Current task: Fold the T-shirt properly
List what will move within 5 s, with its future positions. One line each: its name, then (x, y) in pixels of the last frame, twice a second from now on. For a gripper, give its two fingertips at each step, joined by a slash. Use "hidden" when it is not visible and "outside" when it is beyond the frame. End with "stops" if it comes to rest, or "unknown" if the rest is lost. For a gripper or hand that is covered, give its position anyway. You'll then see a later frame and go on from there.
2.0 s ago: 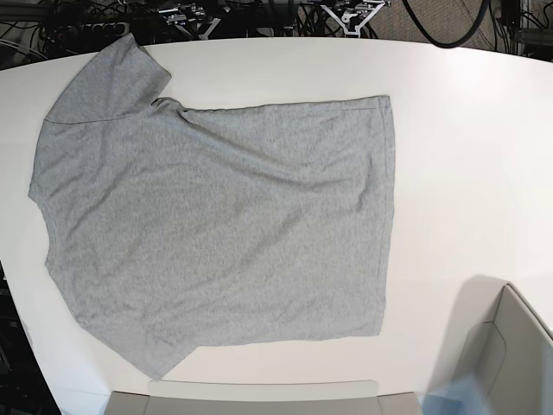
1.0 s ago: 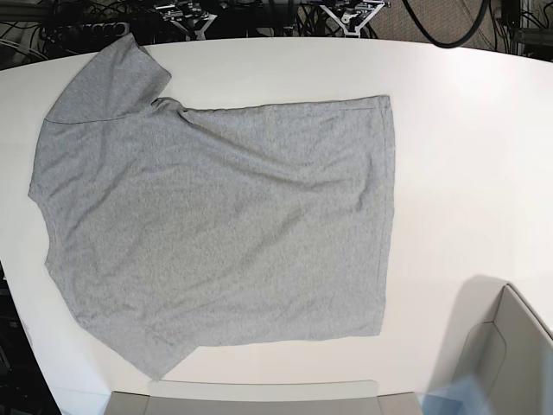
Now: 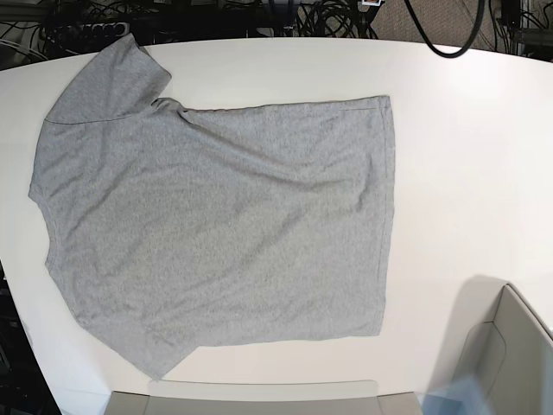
robot's left gripper: (366, 16)/(365, 16) (374, 12)/(374, 12) (390, 23)/(389, 23) (397, 57)/(394, 57) (397, 71)/(395, 71) (396, 73)/(393, 73) (397, 76)/(394, 76) (397, 77)/(395, 77) (397, 78)/(395, 78) (395, 84)/(388, 83) (382, 94)/(371, 95)
robot's right gripper: (180, 3)/(180, 3) outside outside (127, 24)/(127, 24) (102, 32)/(88, 28) (76, 46)/(65, 40) (82, 76)/(72, 68) (85, 72)/(77, 62) (86, 80)/(79, 70) (99, 80)/(93, 71) (100, 79)/(93, 70)

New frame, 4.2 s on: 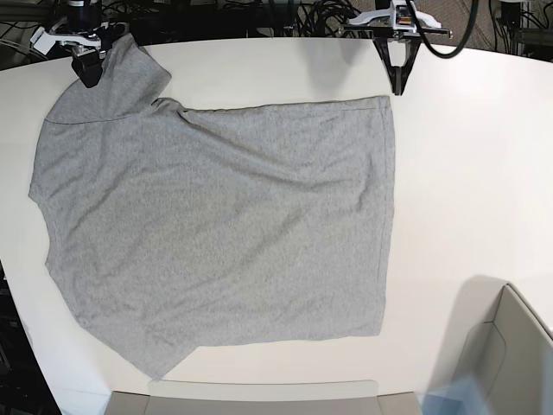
grey T-shirt: (208, 216) (208, 216) (208, 216) (208, 216) (208, 216) (208, 216) (208, 216) (208, 216) (208, 217) (221, 206) (236, 193)
robot's left gripper: (397, 78)/(395, 77) (393, 97)/(381, 97) (378, 94)/(367, 94) (400, 92)/(390, 94) (378, 101)/(369, 102) (378, 102)/(369, 104) (384, 116)/(376, 119) (384, 112)/(377, 115) (372, 109)/(366, 111) (396, 103)/(394, 103) (426, 90)/(425, 91)
robot's right gripper: (90, 84)/(83, 74) (100, 80)/(93, 71) (100, 79)/(93, 70) (100, 79)/(93, 70) (100, 79)/(93, 70) (100, 78)/(93, 69) (100, 79)/(93, 70) (100, 79)/(93, 70) (110, 88)/(102, 81) (117, 72)/(116, 71) (125, 72)/(124, 71)

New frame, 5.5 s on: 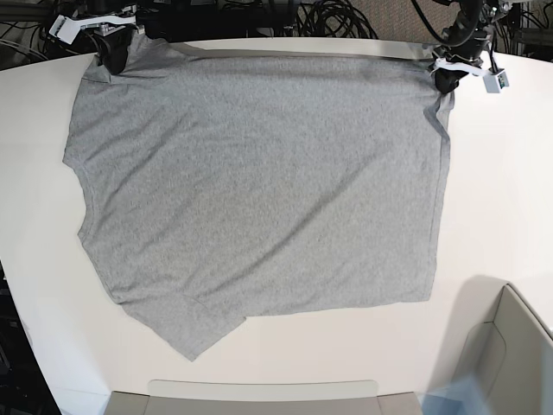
grey T-shirt: (250, 182) (248, 189) (246, 201) (250, 214) (251, 220) (252, 225) (253, 228) stops
robot's left gripper: (439, 83)/(437, 83) (433, 100)/(432, 101) (442, 133)/(440, 134) (445, 155)/(443, 156) (438, 176)/(436, 177) (436, 191)/(434, 192) (435, 192)/(434, 193) (439, 188)/(432, 193) (447, 203)/(440, 208) (443, 176)/(435, 181) (439, 168)/(428, 175)
robot's right gripper: (111, 73)/(110, 72) (111, 86)/(110, 86) (108, 110)/(107, 109) (116, 153)/(114, 153) (114, 182)/(113, 182) (115, 199)/(113, 198) (116, 218)/(114, 218) (129, 220)/(113, 221) (102, 237)/(86, 236) (83, 179)/(68, 176) (85, 165)/(71, 162)

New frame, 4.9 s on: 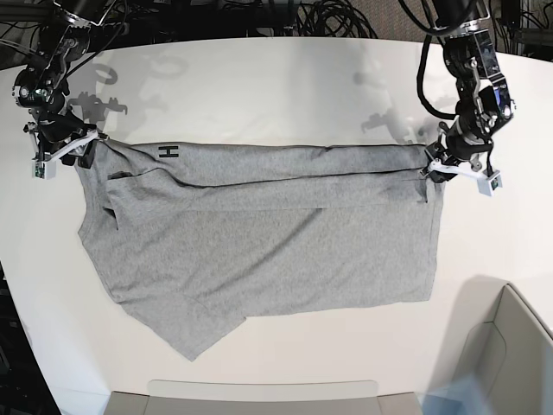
grey T-shirt: (253, 230) (253, 230) (253, 230) (253, 230) (253, 230) (261, 223) (275, 210) (289, 198) (294, 185) (299, 173) (300, 164)
robot's left gripper: (438, 168)/(428, 174) (444, 161)/(434, 168) (448, 157)/(438, 164) (439, 158)/(428, 162) (408, 159)/(406, 159) (429, 143)/(428, 143) (442, 124)/(440, 124) (465, 101)/(464, 102) (477, 81)/(475, 82) (479, 71)/(477, 71) (481, 71)/(471, 73)
robot's right gripper: (85, 165)/(71, 162) (87, 163)/(73, 159) (85, 160)/(71, 157) (93, 160)/(78, 157) (97, 163)/(94, 162) (95, 150)/(94, 149) (102, 141)/(100, 141) (122, 123)/(121, 123) (129, 95)/(128, 95) (130, 87)/(128, 87) (133, 87)/(123, 88)

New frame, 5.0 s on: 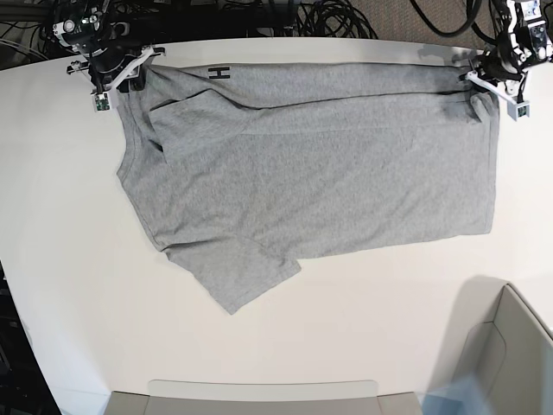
grey T-shirt: (300, 164) (298, 163) (298, 163) (298, 163) (298, 163) (298, 160) (298, 154) stops
robot's left gripper: (481, 71)/(471, 73) (481, 76)/(470, 78) (503, 80)/(493, 83) (511, 123)/(501, 127) (477, 146)/(467, 148) (473, 151)/(462, 153) (473, 153)/(462, 155) (474, 155)/(463, 157) (473, 155)/(463, 158) (474, 165)/(462, 167) (480, 217)/(467, 221)
robot's right gripper: (133, 87)/(123, 88) (124, 98)/(109, 99) (124, 102)/(109, 103) (106, 174)/(89, 176) (169, 239)/(153, 243) (174, 229)/(160, 229) (163, 176)/(148, 178) (155, 240)/(136, 244) (184, 254)/(163, 257) (196, 259)/(176, 260) (196, 256)/(177, 256)

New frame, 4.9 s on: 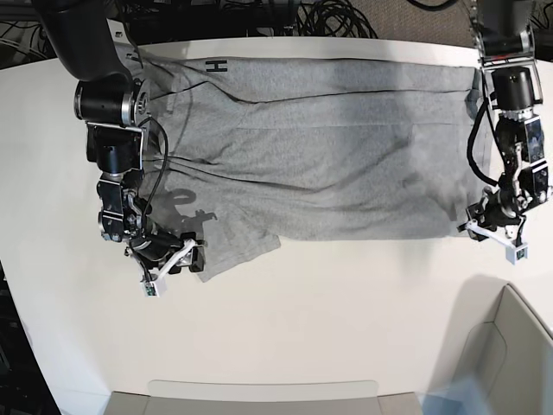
grey T-shirt: (298, 151) (298, 151) (298, 151) (297, 153) (296, 155) (297, 152) (300, 143) (302, 133) (297, 127) (292, 121) (290, 117)
robot's left gripper: (480, 220)/(467, 225) (485, 213)/(472, 217) (470, 215)/(459, 217) (465, 220)/(464, 220) (471, 220)/(470, 220) (480, 237)/(479, 237) (485, 205)/(484, 205) (499, 178)/(497, 178) (487, 155)/(486, 154) (497, 147)/(495, 147) (492, 122)/(490, 122)
robot's right gripper: (196, 257)/(177, 258) (196, 256)/(177, 256) (197, 255)/(181, 256) (196, 260)/(195, 260) (196, 277)/(195, 278) (192, 294)/(191, 294) (173, 255)/(172, 255) (160, 222)/(159, 222) (138, 196)/(137, 196) (119, 184)/(118, 184) (112, 156)/(111, 156)

